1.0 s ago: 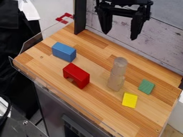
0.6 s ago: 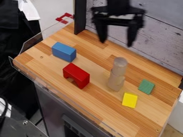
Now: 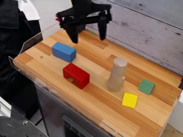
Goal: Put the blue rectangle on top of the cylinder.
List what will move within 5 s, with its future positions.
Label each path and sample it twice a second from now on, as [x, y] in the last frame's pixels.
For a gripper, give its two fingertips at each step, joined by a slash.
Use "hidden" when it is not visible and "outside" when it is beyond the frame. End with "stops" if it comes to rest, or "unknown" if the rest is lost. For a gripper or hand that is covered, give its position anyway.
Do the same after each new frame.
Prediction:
blue rectangular block: [64, 52] [64, 52] [64, 52] [64, 52] [64, 52] [64, 52] [64, 52] [70, 45] [93, 15] [146, 10] [153, 26]
black robot gripper: [76, 43]/[102, 40] [67, 47]/[91, 40] [67, 47]/[87, 37] [65, 48]/[81, 37] [60, 50]/[75, 39] [57, 52]/[70, 41] [61, 57]/[73, 46] [66, 52]/[76, 43] [87, 22]/[99, 16] [137, 14]/[156, 15] [142, 28]/[162, 33]

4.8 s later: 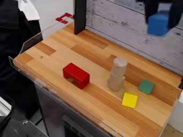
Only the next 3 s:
blue rectangular block: [159, 22] [142, 31] [131, 41] [127, 51] [126, 53] [122, 56] [119, 57]
black robot gripper: [149, 25]/[169, 29] [132, 32]/[151, 38] [121, 41]/[139, 49] [118, 51]/[135, 58] [116, 53]/[133, 61] [113, 57]/[130, 64] [109, 57]/[127, 65]

